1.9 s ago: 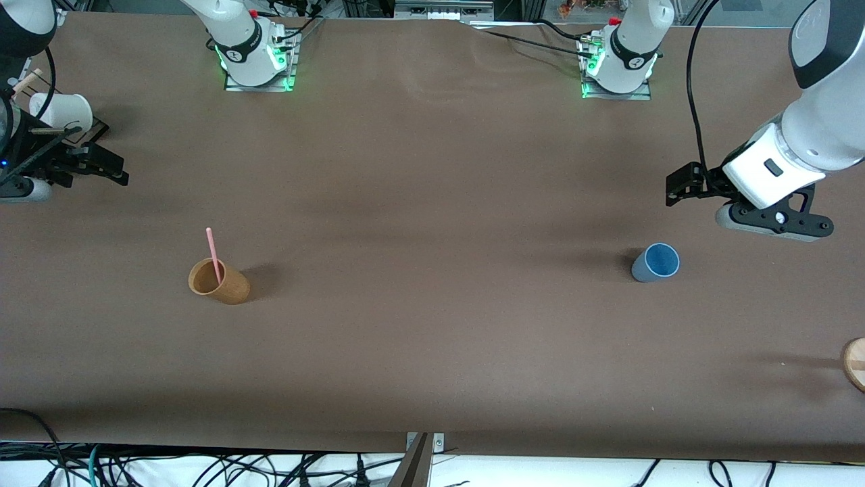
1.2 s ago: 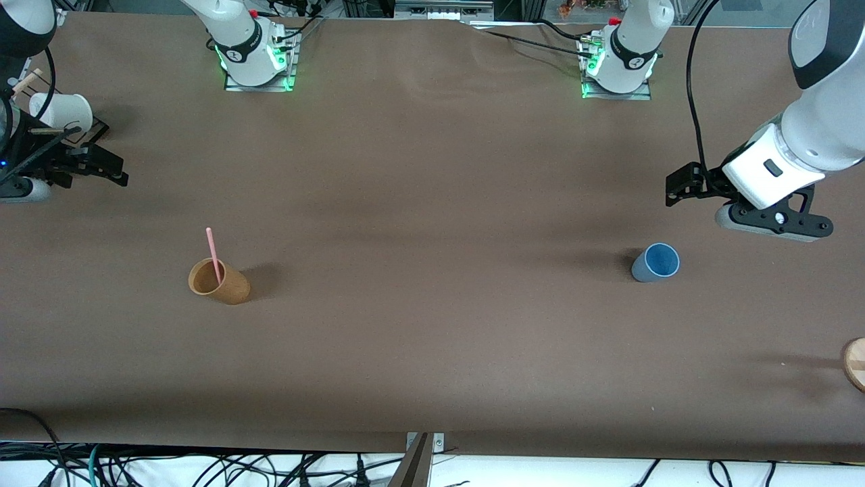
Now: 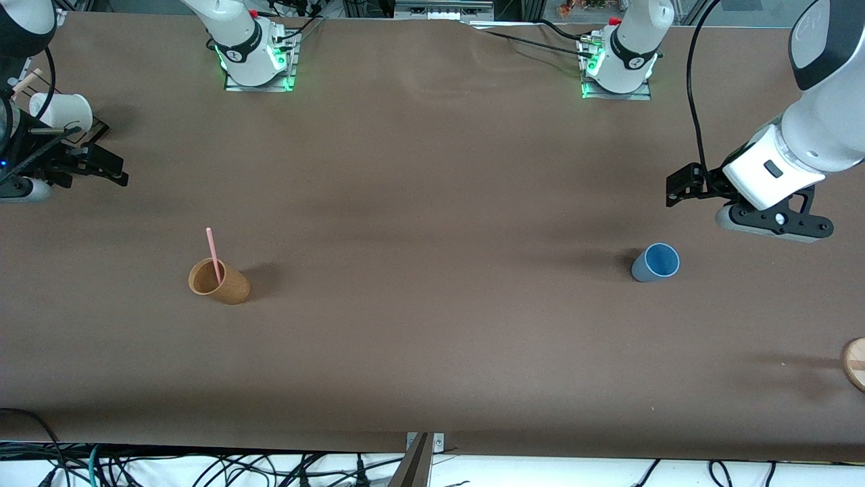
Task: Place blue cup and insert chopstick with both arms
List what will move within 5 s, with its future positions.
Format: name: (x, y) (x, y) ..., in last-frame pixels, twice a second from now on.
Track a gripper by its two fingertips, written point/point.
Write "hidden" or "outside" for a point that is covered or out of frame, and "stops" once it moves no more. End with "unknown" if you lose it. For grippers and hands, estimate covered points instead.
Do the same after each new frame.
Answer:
robot's left gripper: (670, 201)/(722, 210) (669, 204)/(721, 213) (668, 204)/(720, 213) (666, 206)/(718, 215) (692, 233)/(740, 243) (692, 269)/(733, 277) (674, 270)/(712, 279) (663, 267)/(700, 275) (667, 266)/(687, 271) (678, 262)/(680, 262) (646, 260)/(648, 261)

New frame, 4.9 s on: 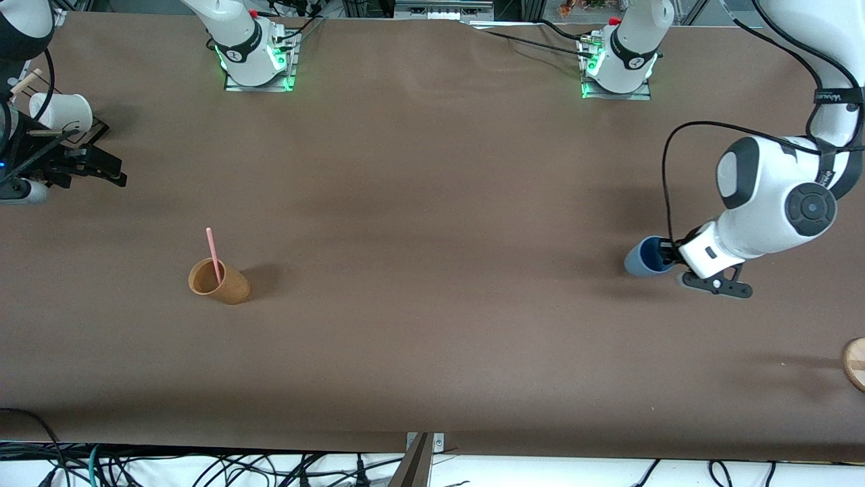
blue cup: (649, 257) hidden hidden hidden hidden hidden (406, 238) stops
robot's left gripper: (665, 260)/(667, 260) (582, 248)/(584, 248) (493, 228)/(495, 229) (440, 229)/(442, 229) (418, 234)/(420, 234) (409, 237)/(428, 235) (408, 240)/(447, 237) (476, 227)/(525, 227) (603, 218)/(660, 225) (669, 199)/(726, 210) (703, 201)/(759, 208)
robot's right gripper: (71, 183)/(122, 182) (72, 183)/(122, 182) (72, 183)/(123, 182) (72, 183)/(123, 182) (72, 183)/(123, 182) (72, 183)/(122, 182) (79, 184)/(129, 183) (125, 211)/(169, 215) (158, 225)/(199, 235) (183, 238)/(219, 252) (188, 242)/(222, 257)

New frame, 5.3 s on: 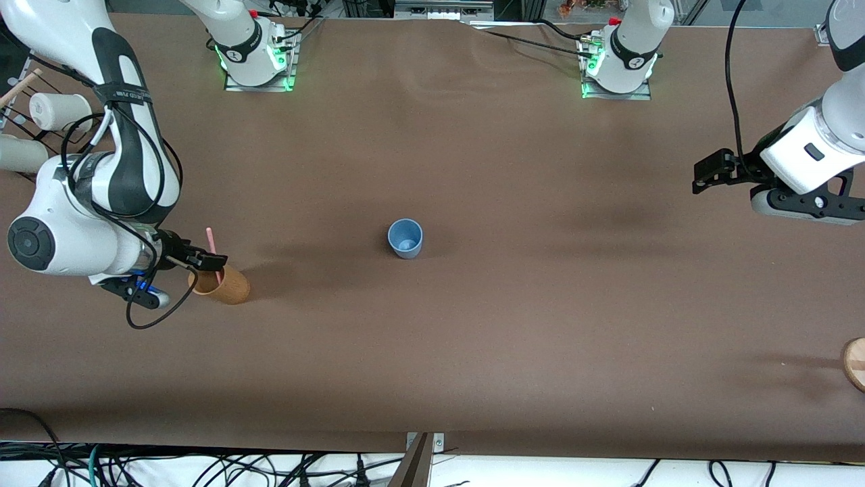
pink chopstick: (215, 261) (215, 261) (215, 261) (215, 261) (213, 260) (207, 244) (197, 211) (241, 178) (289, 179) (332, 192) (367, 200)
robot's left gripper: (696, 188)/(749, 196) (694, 181)/(745, 187) (695, 183)/(747, 190) (696, 191)/(748, 198) (697, 194)/(749, 201) (697, 194)/(749, 201) (698, 202)/(751, 208) (699, 208)/(752, 214) (693, 214)/(744, 220) stops
robot's right gripper: (189, 244)/(223, 259) (190, 245)/(224, 260) (192, 246)/(224, 260) (201, 248)/(222, 257) (212, 251)/(218, 254) (203, 243)/(206, 244) (192, 202)/(196, 203) (231, 162)/(235, 162) (289, 164)/(292, 164) (322, 175)/(324, 176) (363, 187)/(366, 187)

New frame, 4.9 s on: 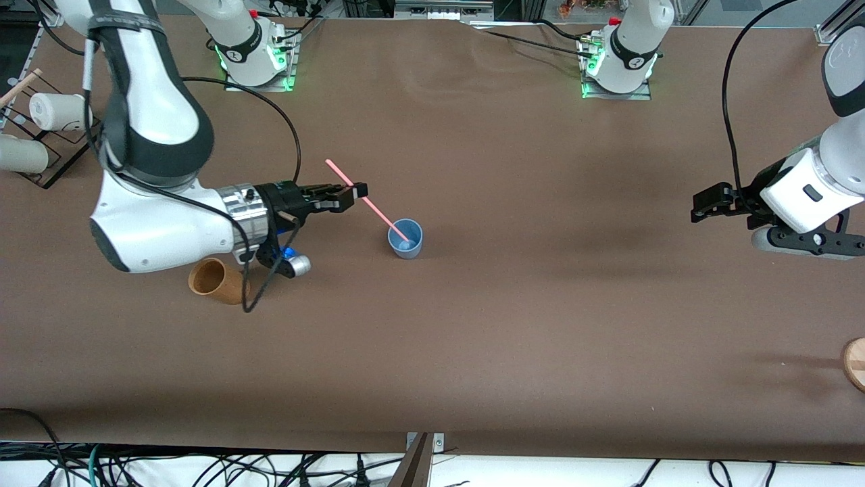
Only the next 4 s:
pink chopstick: (368, 202) (363, 188) (373, 208) (384, 228) stops
robot's right gripper: (362, 188)/(365, 188) (358, 177)/(361, 177) (376, 195)/(379, 196) (368, 203)/(384, 207) (324, 218)/(362, 221) (230, 222)/(275, 222) (148, 208)/(201, 210) (89, 172)/(141, 177) (80, 164)/(130, 170)

